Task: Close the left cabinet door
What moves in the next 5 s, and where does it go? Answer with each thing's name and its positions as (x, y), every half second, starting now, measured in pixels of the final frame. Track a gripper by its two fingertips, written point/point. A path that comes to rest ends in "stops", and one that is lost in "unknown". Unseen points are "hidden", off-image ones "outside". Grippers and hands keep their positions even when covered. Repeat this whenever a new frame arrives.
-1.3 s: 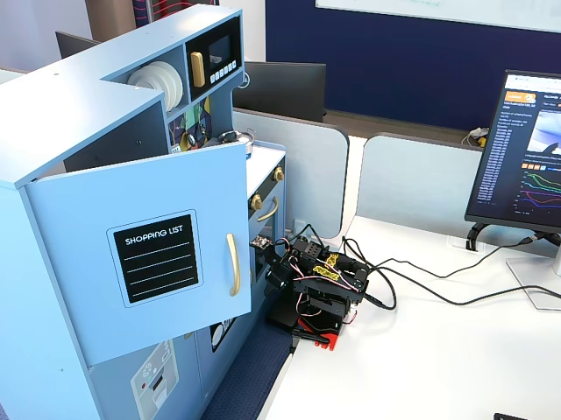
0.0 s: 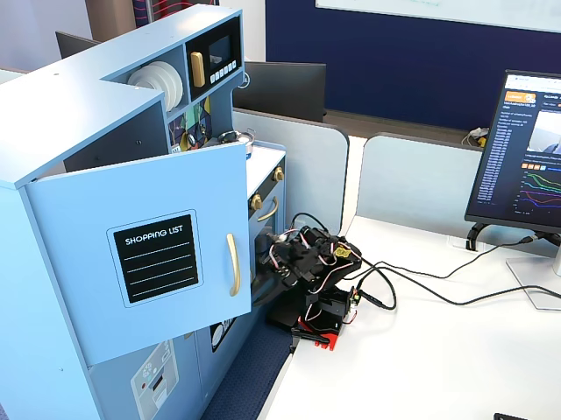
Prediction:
light blue cabinet door with shopping list panel: (150, 249) (150, 249) (150, 249) (145, 244) (128, 232) (121, 230) (114, 228) stops
black robot gripper: (248, 296)/(252, 305) (256, 289)/(264, 298) (259, 284)/(270, 291) (232, 280)/(244, 285) (195, 255)/(200, 261) (202, 257)/(206, 263) (209, 259)/(212, 265) (229, 264)/(230, 271) (257, 286)/(259, 289) (263, 291)/(265, 294) (263, 292)/(266, 295)

